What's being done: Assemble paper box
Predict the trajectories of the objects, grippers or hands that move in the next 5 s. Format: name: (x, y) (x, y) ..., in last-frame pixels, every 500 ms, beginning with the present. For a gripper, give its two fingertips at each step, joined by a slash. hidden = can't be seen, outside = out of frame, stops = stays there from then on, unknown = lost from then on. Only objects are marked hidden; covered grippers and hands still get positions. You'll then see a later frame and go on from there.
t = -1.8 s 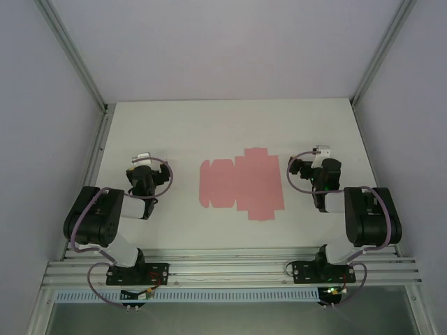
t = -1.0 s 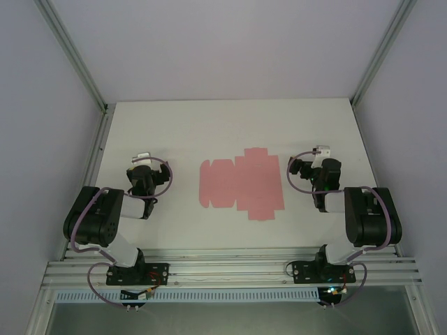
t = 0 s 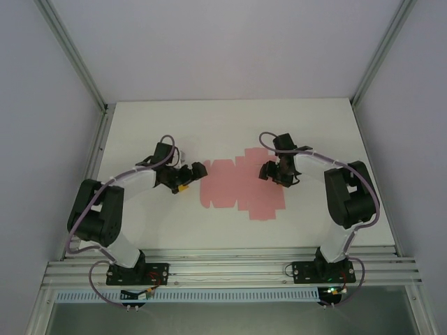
pink paper box blank: (244, 184) (242, 179) (245, 173) (247, 168) (244, 168) (242, 164) (243, 147) (244, 137) (243, 138) (239, 141) (234, 145)
robot's left gripper: (189, 181)/(207, 173) (196, 183)/(213, 176) (202, 180)/(215, 170) (211, 160)/(216, 154) (219, 168)/(225, 166) (219, 168)/(219, 168) (215, 153)/(215, 153) (212, 151)/(212, 152) (211, 151)/(211, 151) (208, 153)/(209, 153) (211, 158)/(211, 158)
robot's right gripper: (264, 177)/(278, 181) (263, 173)/(275, 178) (264, 169)/(276, 174) (266, 166)/(277, 171) (259, 166)/(270, 171) (261, 169)/(274, 175) (287, 154)/(298, 161) (284, 152)/(289, 152) (289, 139)/(290, 138) (276, 136)/(276, 135) (271, 136)/(271, 136)

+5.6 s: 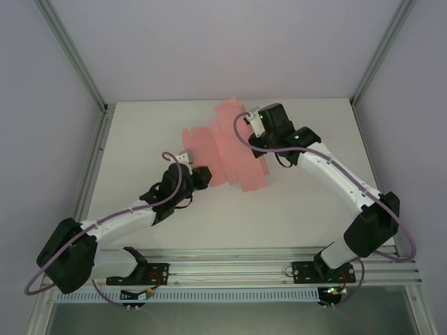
pink paper box blank: (227, 149) (231, 163) (235, 177) (233, 181) (233, 183) (231, 185) (229, 188) (232, 188) (224, 179) (215, 168) (219, 166)
robot's left gripper: (209, 167)/(210, 167) (159, 172)/(184, 165) (154, 159)/(178, 152) (181, 137)/(203, 141) (185, 135)/(205, 144) (198, 141)/(205, 149) (208, 147)/(213, 154) (215, 149)/(215, 150) (218, 139)/(218, 139) (219, 130)/(220, 130) (205, 132)/(226, 140)
robot's right gripper: (255, 137)/(255, 137) (252, 135)/(252, 135) (240, 143)/(240, 143) (236, 147)/(236, 147) (236, 148)/(236, 148) (239, 152)/(239, 152) (237, 152)/(237, 151) (239, 152)/(239, 152) (237, 146)/(237, 146) (232, 143)/(232, 143) (240, 149)/(240, 149)

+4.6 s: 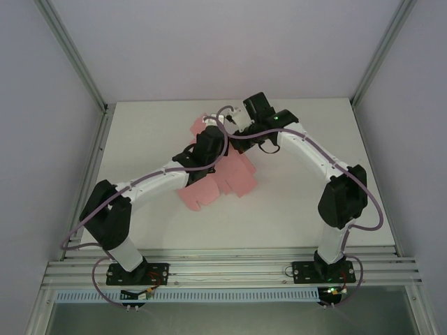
pink paper box blank: (213, 166) (220, 167) (221, 166) (217, 168) (216, 169) (216, 169) (216, 169) (217, 171) (221, 174) stops
robot's left gripper: (220, 129)/(220, 129) (185, 131)/(212, 138) (172, 150)/(189, 153) (186, 150)/(194, 155) (184, 145)/(193, 153) (191, 154)/(193, 158) (189, 150)/(194, 156) (194, 151)/(194, 151) (207, 157)/(208, 157) (213, 158)/(213, 158) (179, 143)/(204, 156)
robot's right gripper: (232, 142)/(233, 142) (244, 150)/(244, 150) (245, 145)/(245, 145) stops

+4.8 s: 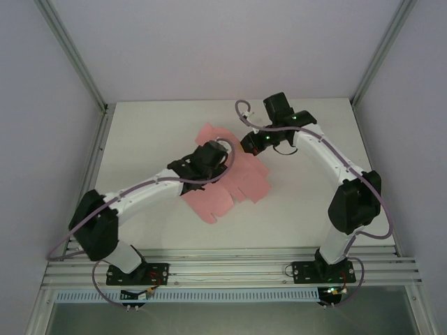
robot's left gripper: (206, 149)/(220, 162) (134, 142)/(162, 139) (142, 152)/(165, 145) (197, 139)/(207, 143) (203, 143)/(209, 147) (209, 145)/(210, 146) (207, 146)/(207, 146) (207, 144)/(208, 144) (209, 143)/(209, 143) (209, 144)/(209, 144) (195, 142)/(213, 149)
robot's right gripper: (242, 146)/(242, 146) (236, 140)/(236, 140) (228, 136)/(228, 136) (228, 140)/(228, 140) (229, 142)/(229, 142) (230, 143)/(230, 142) (245, 143)/(246, 138) (246, 145)/(247, 139) (242, 145)/(242, 140) stops

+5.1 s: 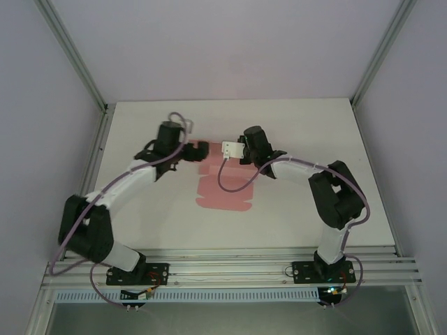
pink paper box blank: (227, 172) (223, 155) (226, 163) (221, 169) (223, 168) (223, 161) (218, 137) (213, 112) (211, 107) (211, 119) (217, 144)
robot's left gripper: (181, 138)/(204, 143) (147, 149)/(169, 142) (145, 144)/(168, 137) (147, 148)/(168, 140) (165, 154)/(178, 149) (169, 157)/(187, 153) (171, 130)/(187, 130) (179, 110)/(188, 117) (185, 112)/(186, 114) (198, 120)/(198, 120) (197, 134)/(208, 136)
robot's right gripper: (240, 142)/(240, 141) (237, 126)/(237, 125) (236, 136)/(236, 136) (234, 142)/(234, 142) (236, 142)/(236, 142) (239, 133)/(239, 132) (260, 88)/(260, 88) (261, 104)/(261, 103) (251, 106)/(251, 106) (231, 118)/(231, 118) (226, 129)/(226, 128)

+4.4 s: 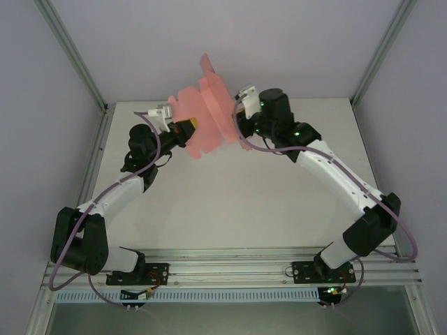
pink paper box blank: (210, 114) (216, 139) (222, 164) (228, 188) (224, 184) (224, 182) (228, 186) (228, 189) (228, 188) (230, 186) (231, 185)
robot's left gripper: (196, 117)/(197, 117) (198, 126)/(203, 127) (166, 164)/(189, 164) (152, 171)/(176, 165) (150, 167)/(170, 159) (162, 159)/(178, 154) (187, 163)/(195, 162) (197, 170)/(202, 171) (199, 174)/(203, 175) (206, 171)/(211, 173) (202, 182)/(205, 183)
robot's right gripper: (235, 113)/(236, 113) (223, 126)/(224, 126) (245, 153)/(246, 152) (240, 158)/(240, 158) (234, 152)/(234, 152) (234, 152)/(234, 151) (235, 154)/(235, 154) (233, 158)/(233, 157) stops

